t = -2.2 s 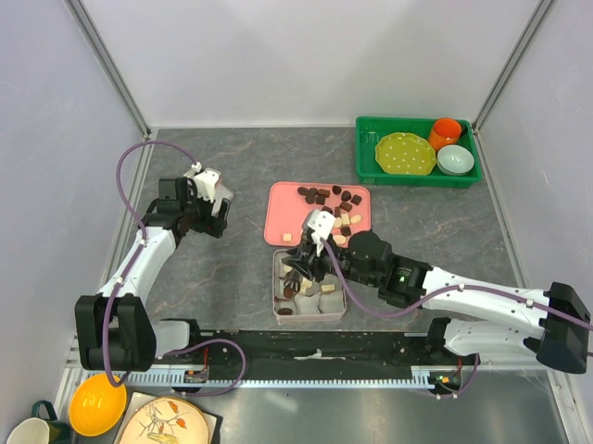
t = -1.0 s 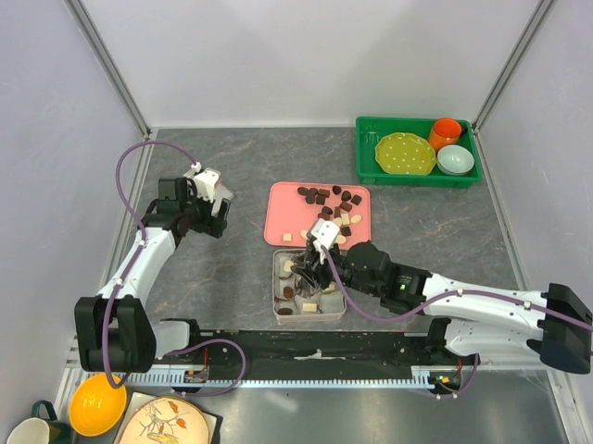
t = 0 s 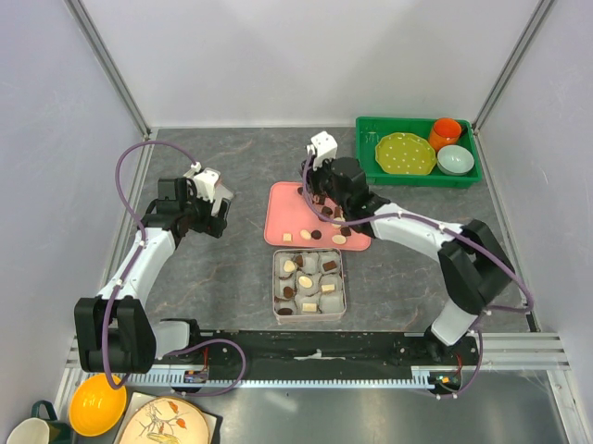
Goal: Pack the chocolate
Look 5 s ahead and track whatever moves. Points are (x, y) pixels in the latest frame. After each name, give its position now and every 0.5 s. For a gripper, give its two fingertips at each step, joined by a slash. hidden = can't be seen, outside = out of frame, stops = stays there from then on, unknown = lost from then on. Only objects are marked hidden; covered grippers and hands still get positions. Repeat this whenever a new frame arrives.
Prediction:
metal tongs: (315, 185) (310, 185) (312, 185) (314, 185) (311, 184) (311, 189) (313, 197) (308, 194) (308, 191) (309, 190) (306, 182)
robot's right gripper: (301, 170)/(310, 165) (296, 169)/(307, 162) (299, 169)/(310, 163) (299, 171)/(307, 166) (296, 174)/(302, 170) (306, 178)/(310, 174) (297, 189)/(304, 184) (295, 179)/(306, 173) (296, 177)/(307, 171) (294, 174)/(304, 168) (291, 173)/(303, 166)

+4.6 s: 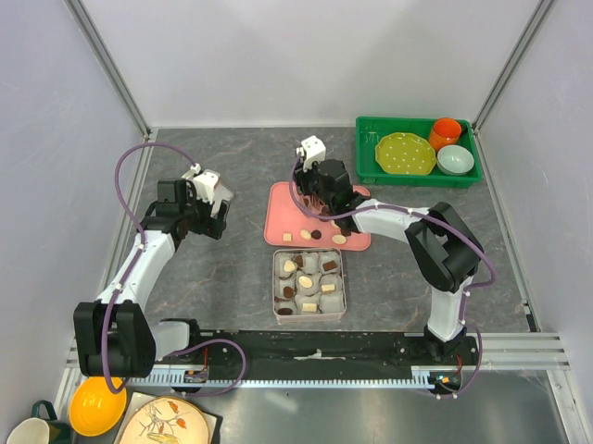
metal tongs: (309, 190) (306, 179) (305, 174) (307, 180) (311, 182) (325, 194) (333, 252) (333, 269) (333, 272) (336, 273) (364, 241)
dark round chocolate: (304, 203) (304, 203) (304, 203) (304, 203) (309, 203) (320, 213) (331, 273) (333, 293) (333, 297) (332, 307) (332, 307)
robot's right gripper: (294, 174)/(304, 168) (290, 171)/(302, 165) (287, 163)/(298, 157) (293, 171)/(303, 166) (299, 170)/(305, 167) (314, 176)/(321, 172) (318, 241)/(324, 236) (315, 259)/(320, 254) (314, 264)/(321, 257) (318, 265)/(327, 255) (349, 221)/(359, 217)

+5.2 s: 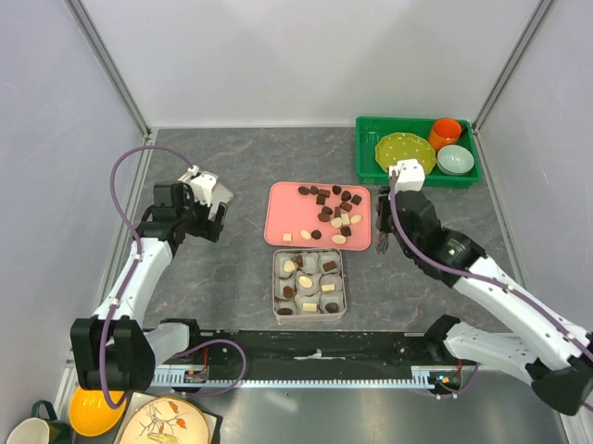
metal tongs: (384, 226) (396, 239) (400, 233) stops
pink tin lid with rabbit picture: (197, 198) (197, 198) (197, 198) (197, 198) (197, 198) (197, 198) (197, 199) (197, 200) (198, 202) (202, 207) (221, 220)
robot's left gripper: (193, 214)/(221, 226) (192, 212)/(220, 224) (194, 214)/(221, 227) (194, 218)/(220, 231) (198, 216)/(218, 226) (203, 212)/(216, 220) (209, 209)/(217, 216) (215, 208)/(223, 215) (218, 211)/(223, 215) (222, 221)/(222, 221) (233, 223)/(233, 223)
robot's right gripper: (377, 205)/(386, 204) (393, 222)/(405, 221) (388, 225)/(410, 223) (393, 220)/(422, 218) (402, 192)/(425, 194) (392, 203)/(410, 203) (388, 203)/(406, 201) (394, 197)/(411, 196) (396, 195)/(412, 193) (391, 197)/(406, 194) (349, 232)/(367, 216)

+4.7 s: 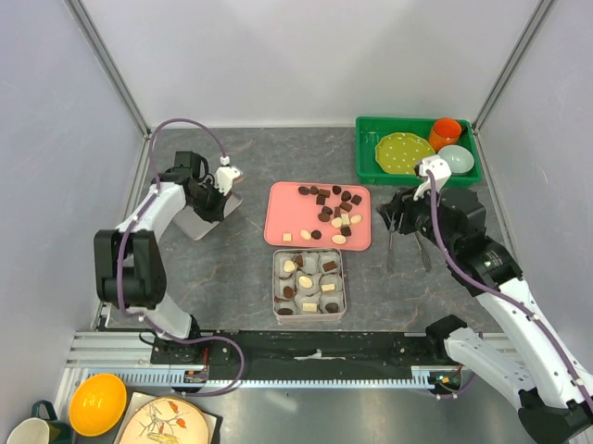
pink tin lid with rabbit picture: (204, 209) (234, 229) (250, 242) (253, 250) (252, 257) (249, 260) (254, 261) (274, 268) (292, 277) (298, 275) (301, 281)
robot's left gripper: (223, 219)/(223, 219) (245, 239)/(245, 239) (257, 255)/(257, 255) (259, 268)/(259, 268) (259, 275)/(259, 275) (256, 272)/(256, 272) (235, 208)/(250, 243) (213, 178)/(241, 207) (216, 194)/(244, 219) (223, 212)/(248, 234) (228, 224)/(251, 246)
robot's right gripper: (378, 206)/(394, 201) (326, 245)/(340, 221) (297, 273)/(301, 243) (283, 276)/(284, 248) (269, 275)/(267, 252) (268, 263)/(267, 261) (277, 270)/(277, 268) (295, 284)/(296, 281) (319, 302)/(320, 301) (316, 284)/(317, 284) (319, 290)/(320, 290)

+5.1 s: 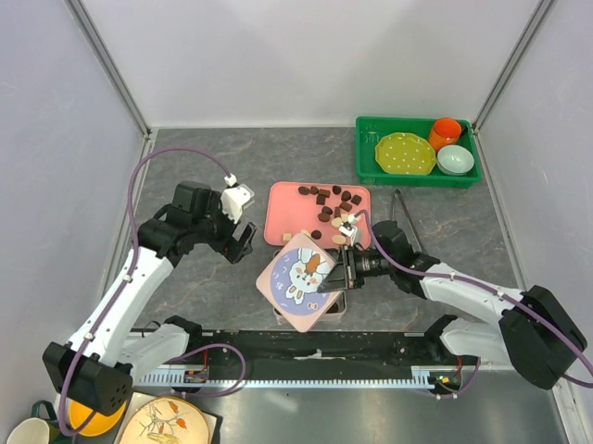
robot's left gripper: (229, 227)/(251, 249) (236, 245)/(252, 270) (240, 254)/(252, 279) (243, 259)/(252, 287) (248, 263)/(255, 291) (253, 265)/(260, 292) (255, 262)/(263, 289) (256, 263)/(264, 290) (257, 262)/(264, 289) (256, 262)/(264, 288) (258, 255)/(266, 282)
robot's right gripper: (319, 290)/(320, 290) (319, 288)/(322, 288) (321, 290)/(326, 291) (324, 291)/(332, 293) (323, 280)/(332, 282) (324, 278)/(337, 280) (333, 273)/(346, 273) (355, 267)/(366, 267) (364, 265)/(366, 266) (350, 259)/(350, 259) (342, 259)/(342, 259)

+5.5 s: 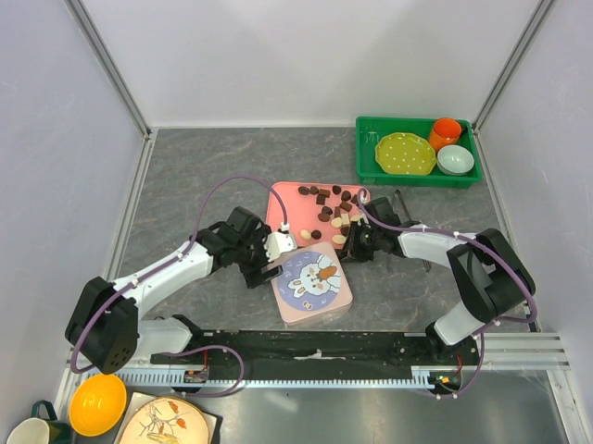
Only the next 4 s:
robot's left gripper: (261, 254)/(269, 281) (259, 257)/(266, 284) (259, 249)/(268, 278) (252, 259)/(262, 288) (265, 273)/(271, 302) (265, 267)/(272, 296) (262, 251)/(273, 278) (239, 220)/(258, 248) (238, 234)/(257, 260)
robot's right gripper: (337, 260)/(337, 260) (334, 263)/(334, 263) (340, 268)/(340, 268) (347, 273)/(347, 273) (344, 284)/(344, 284) (348, 285)/(348, 285) (363, 265)/(376, 265) (359, 238)/(389, 237) (367, 232)/(399, 230)

